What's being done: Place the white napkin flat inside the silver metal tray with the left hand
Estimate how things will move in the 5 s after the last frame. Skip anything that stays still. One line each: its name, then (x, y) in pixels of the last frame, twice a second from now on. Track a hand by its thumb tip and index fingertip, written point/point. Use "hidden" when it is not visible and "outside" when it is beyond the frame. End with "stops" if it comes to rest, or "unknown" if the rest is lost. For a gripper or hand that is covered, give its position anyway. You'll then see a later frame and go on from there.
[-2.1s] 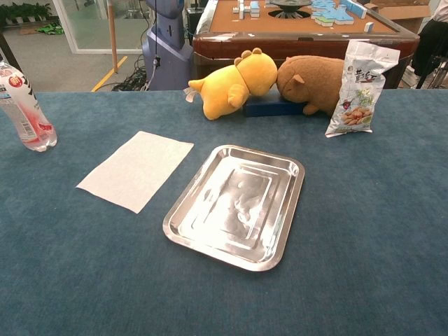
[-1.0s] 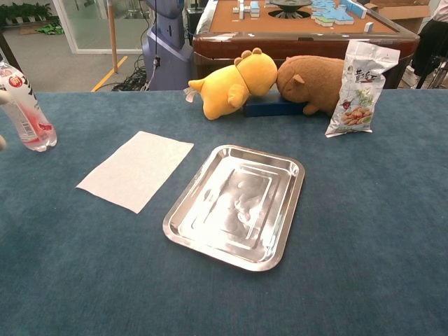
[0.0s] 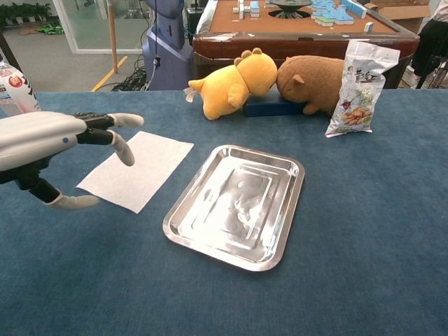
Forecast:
left robot hand: (98, 200)/(143, 121) (123, 196)/(164, 140) (130, 207)/(174, 157) (125, 208)/(151, 176) (120, 210)/(141, 182) (123, 211)/(137, 190) (125, 210)/(135, 195) (123, 212)/(133, 198) (123, 213)/(133, 200) (126, 213)/(135, 201) (130, 213)/(140, 200)

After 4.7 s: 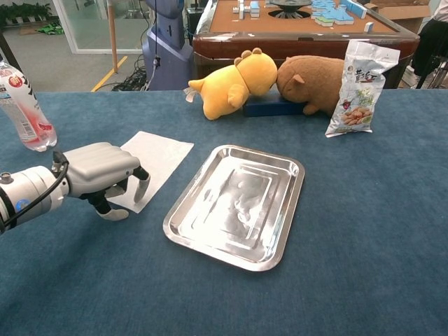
white napkin: (136, 169) (136, 169) (136, 168) (137, 166) (137, 164) (137, 163) (137, 163) (138, 163) (141, 161) (146, 163) (152, 169)
left robot hand: (128, 213)/(136, 202) (132, 212)/(142, 199) (134, 210)/(145, 195) (136, 207)/(144, 195) (137, 203)/(143, 196) (139, 201)/(143, 197) (140, 201)/(144, 198) (142, 198)/(145, 196) (146, 188)/(148, 187) (151, 183)/(153, 182) (160, 190)/(162, 188)

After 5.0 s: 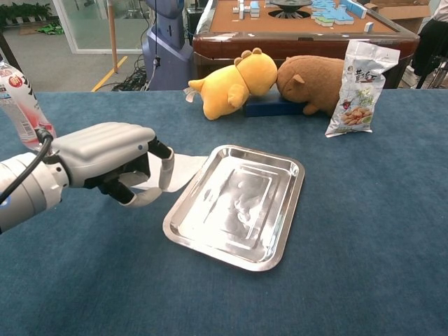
white napkin: (152, 169) (160, 181) (182, 191) (216, 208) (220, 207) (224, 199) (229, 197) (233, 198) (236, 201) (243, 202) (247, 201)
left robot hand: (160, 190)/(162, 188) (169, 205)/(172, 203) (193, 216)/(196, 213) (206, 225)/(209, 223) (212, 230)/(215, 228) (221, 220)/(224, 218) (234, 221)/(237, 219) (245, 224)/(247, 222) (253, 231)/(256, 229) (259, 233)/(262, 231) (263, 231)/(265, 229)

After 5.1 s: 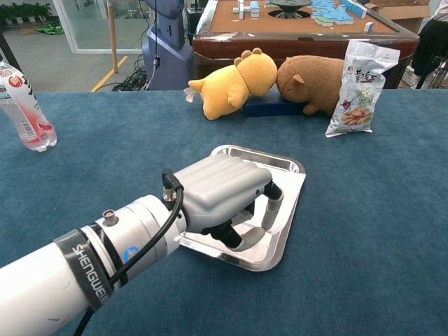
left robot hand: (263, 230)/(265, 229) (263, 218)/(280, 211) (251, 206)/(267, 208) (228, 199)/(250, 204) (227, 186)/(250, 190) (239, 180)/(258, 184) (243, 179)/(259, 182) (236, 181)/(251, 184) (229, 184)/(242, 188) (226, 185)/(239, 188) (222, 184)/(234, 186)

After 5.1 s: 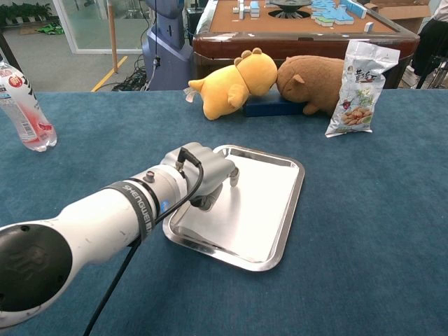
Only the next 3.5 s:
left robot hand: (221, 184)/(233, 186) (218, 186)/(230, 188) (223, 178)/(236, 180) (201, 148)/(225, 145) (116, 114)/(150, 107) (7, 104)/(43, 100) outside outside

